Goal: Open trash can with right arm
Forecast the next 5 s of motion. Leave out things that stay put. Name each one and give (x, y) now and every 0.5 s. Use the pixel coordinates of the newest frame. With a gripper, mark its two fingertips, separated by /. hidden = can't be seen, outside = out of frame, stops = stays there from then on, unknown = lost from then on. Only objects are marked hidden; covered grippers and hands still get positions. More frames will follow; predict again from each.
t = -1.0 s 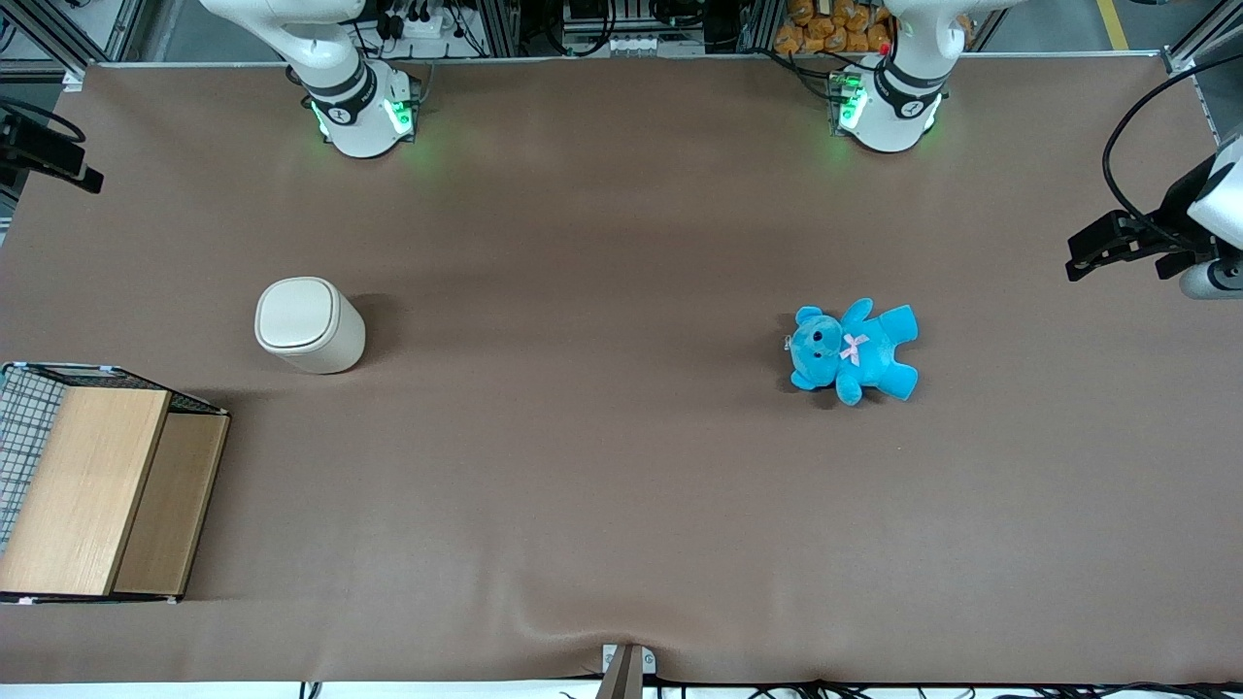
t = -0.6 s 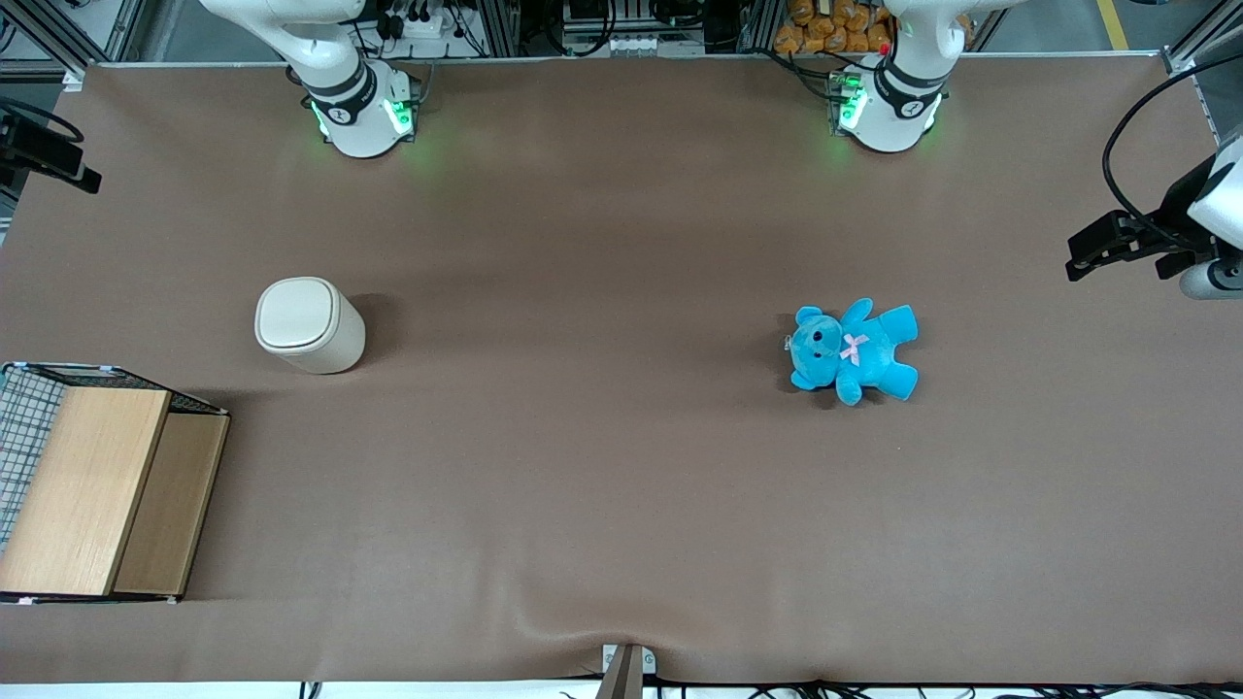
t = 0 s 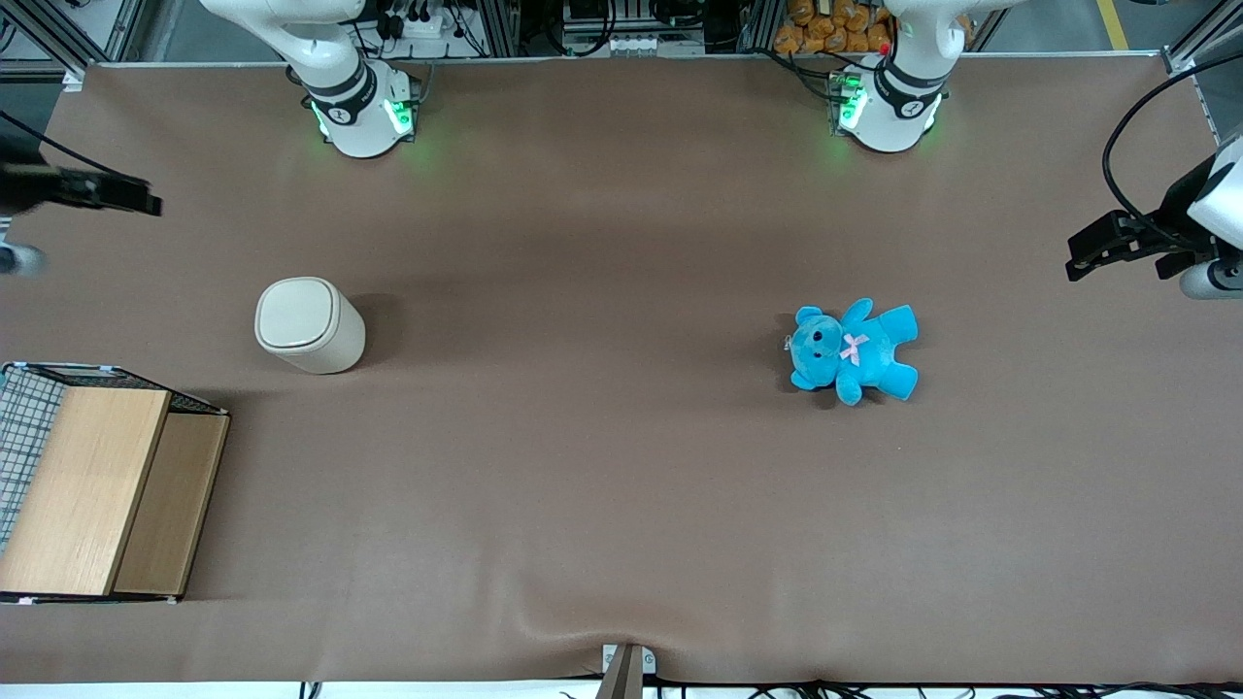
gripper: (92, 202)/(162, 208) (176, 248)/(236, 253) (244, 282)/(262, 283) (266, 297)/(266, 297) (270, 306)/(271, 306) (270, 306)/(271, 306) (241, 300)/(241, 300) (129, 290)/(153, 290) (38, 257)/(117, 259) outside/(65, 173) outside/(68, 166)

